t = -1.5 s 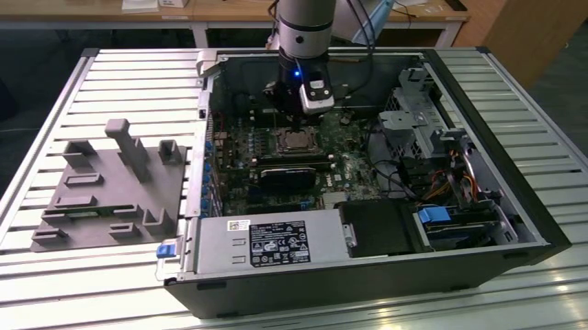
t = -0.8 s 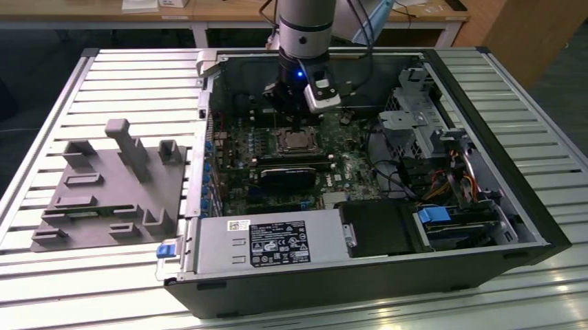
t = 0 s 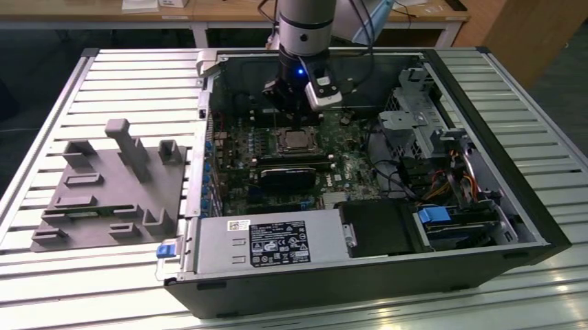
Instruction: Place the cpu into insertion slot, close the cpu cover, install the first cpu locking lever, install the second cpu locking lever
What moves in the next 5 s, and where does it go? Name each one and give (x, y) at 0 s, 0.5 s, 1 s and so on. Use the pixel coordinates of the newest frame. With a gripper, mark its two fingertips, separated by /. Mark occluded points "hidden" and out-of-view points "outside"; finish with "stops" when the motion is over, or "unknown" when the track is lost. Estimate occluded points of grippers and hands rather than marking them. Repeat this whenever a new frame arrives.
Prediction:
gripper: (298, 127)/(297, 127) (298, 124)/(298, 124) (299, 123)/(299, 123) (299, 123)/(299, 123) (299, 123)/(299, 123) (298, 123)/(298, 123) (295, 123)/(294, 123) (289, 123)/(289, 123) (283, 123)/(283, 123) (277, 123)/(277, 123) (274, 123)/(274, 123)

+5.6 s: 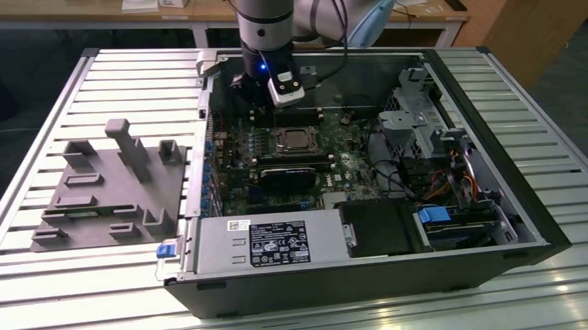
metal CPU locking lever: (275, 119) (275, 119) (275, 119) (275, 119) (279, 119) (289, 121) stops
gripper: (272, 119)/(271, 119) (270, 115)/(270, 115) (269, 111)/(269, 111) (269, 111)/(269, 111) (273, 111)/(273, 111) (282, 111)/(282, 110) (290, 110)/(290, 110) (292, 111)/(292, 111) (296, 111)/(296, 111) (301, 111)/(300, 111) (302, 111)/(302, 111)

